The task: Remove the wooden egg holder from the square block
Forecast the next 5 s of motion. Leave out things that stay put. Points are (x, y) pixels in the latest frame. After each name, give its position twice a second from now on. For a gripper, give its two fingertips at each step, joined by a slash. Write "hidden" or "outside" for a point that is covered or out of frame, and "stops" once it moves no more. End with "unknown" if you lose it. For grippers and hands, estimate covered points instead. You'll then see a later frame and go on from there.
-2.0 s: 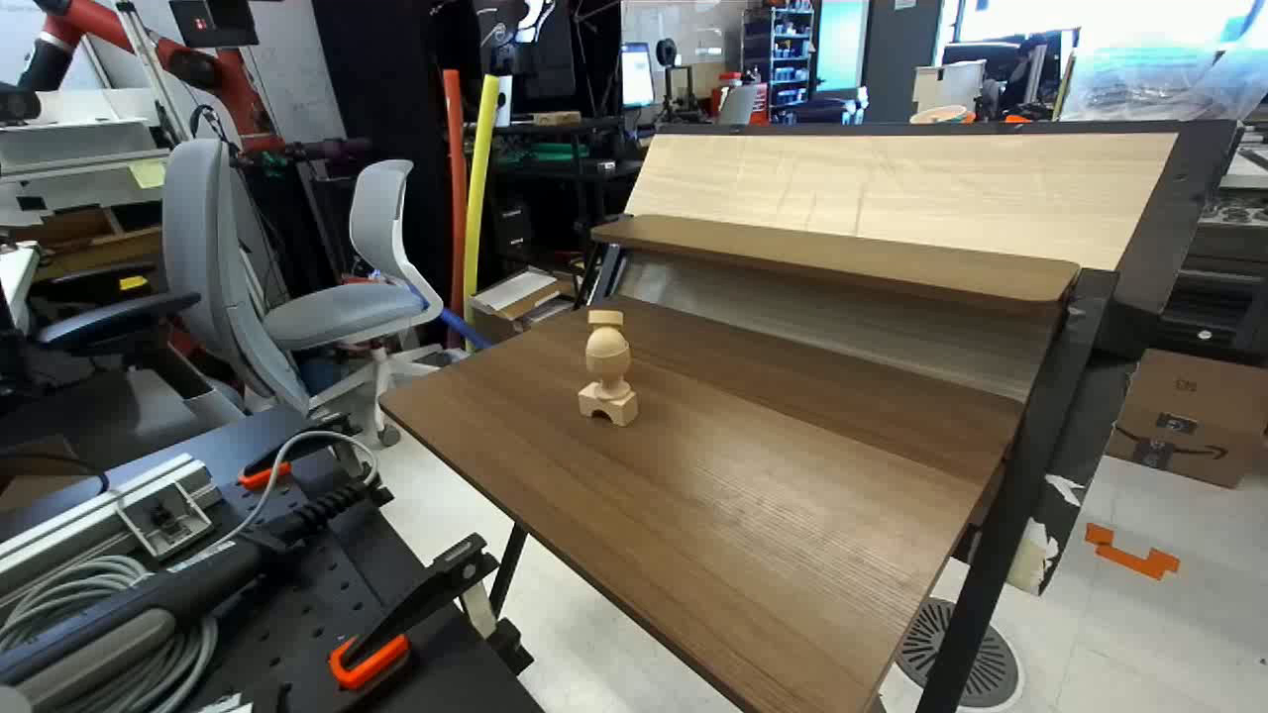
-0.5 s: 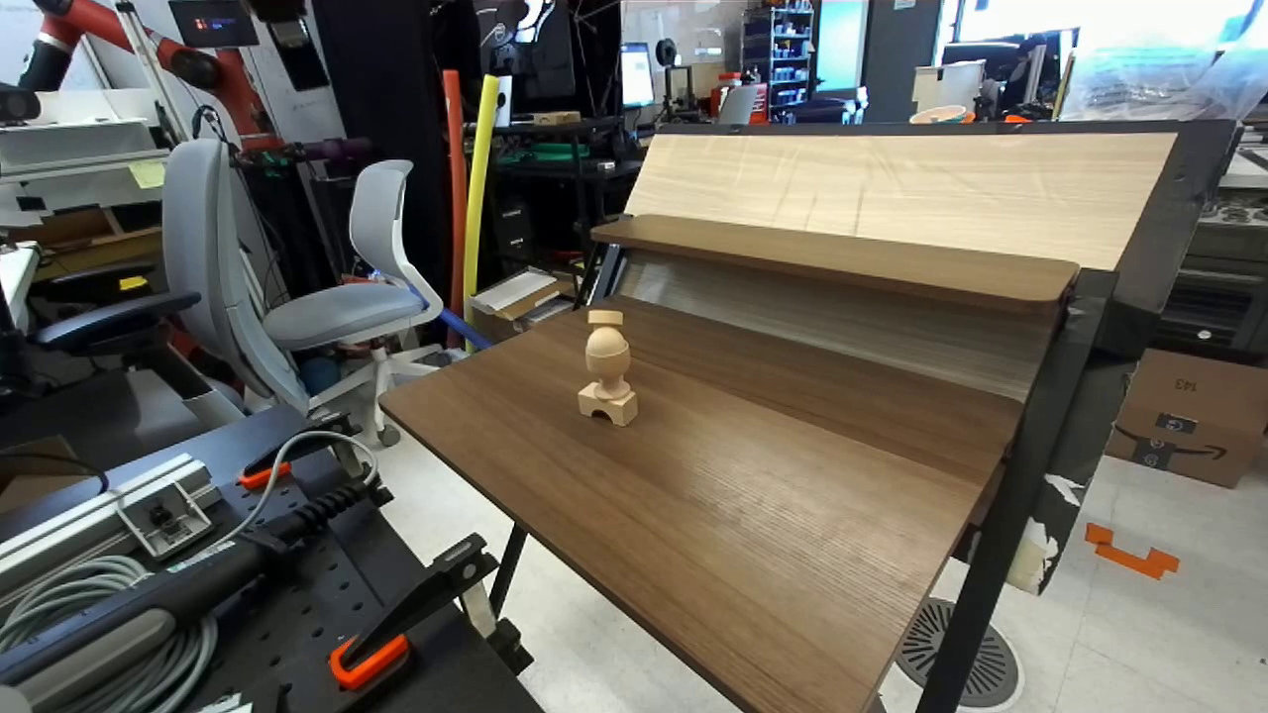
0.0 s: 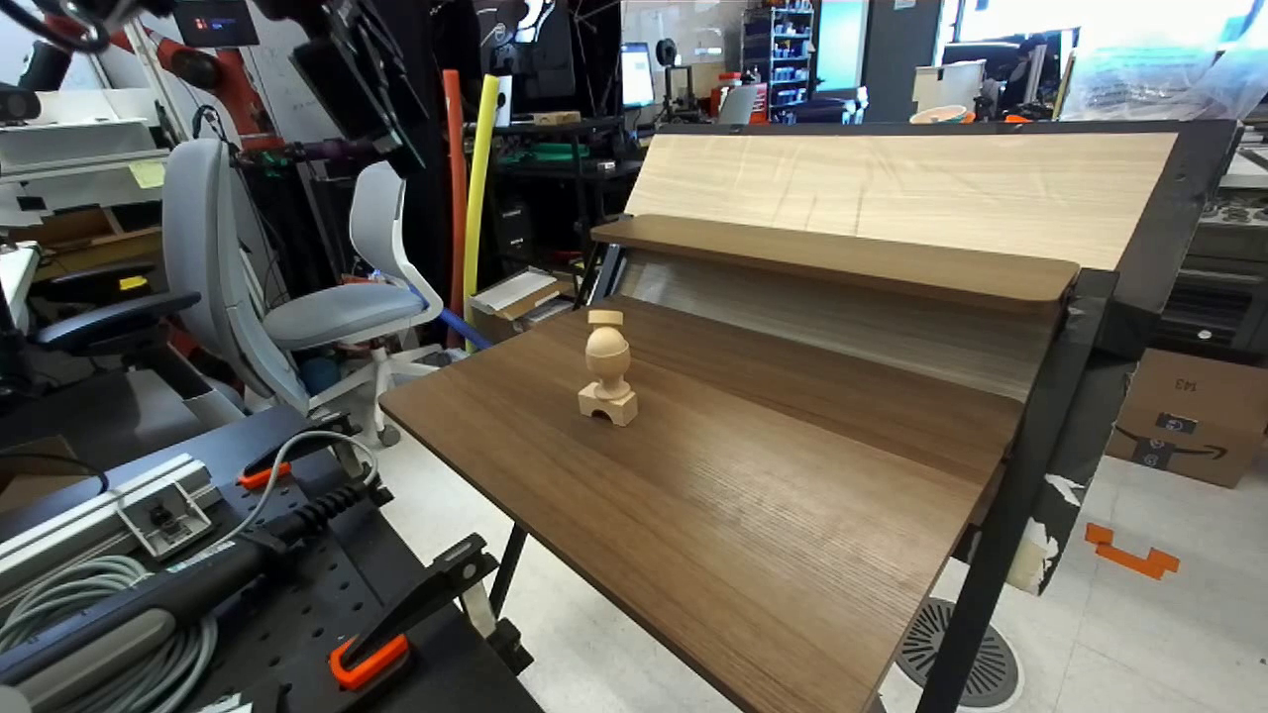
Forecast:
gripper: (413, 166)/(418, 121) (495, 259)/(524, 201) (527, 272)/(591, 210) (486, 261)/(565, 218) (516, 293)/(591, 263) (548, 321)/(620, 300) (566, 318)/(636, 301) (578, 309)/(650, 293) (578, 321)/(651, 306) (571, 339)/(646, 326) (567, 356)/(643, 344)

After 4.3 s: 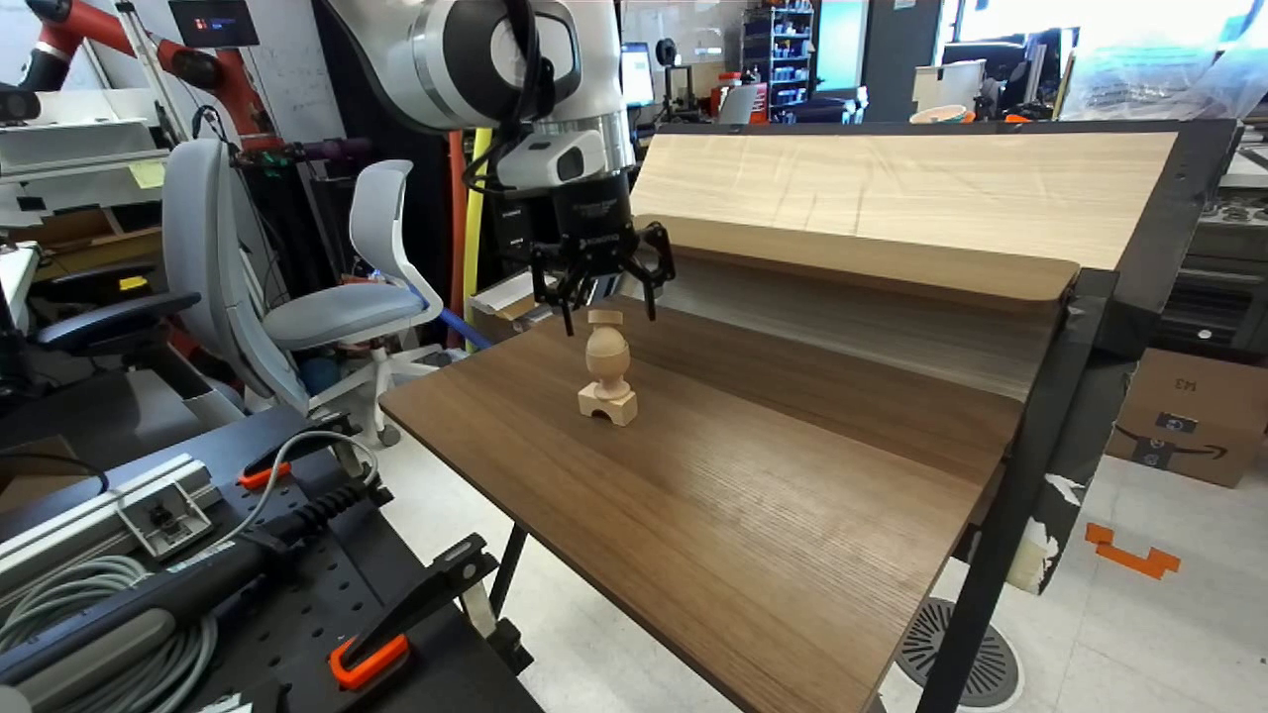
wooden egg holder: (608, 358) (607, 358) (606, 358) (604, 356) (599, 321) (586, 272) (552, 271) (522, 298) (520, 336) (529, 362) (532, 368)
small flat wooden block: (606, 317) (604, 316) (602, 316) (600, 315) (597, 321) (599, 358) (605, 347) stops
gripper: (573, 331)/(648, 318) (569, 348)/(645, 336) (571, 363)/(636, 354) (582, 366)/(625, 359) (580, 330)/(622, 320) (568, 278)/(610, 266) (535, 276)/(574, 265) (500, 303)/(539, 292) (499, 344)/(538, 334) (512, 372)/(550, 361) (516, 377)/(562, 362)

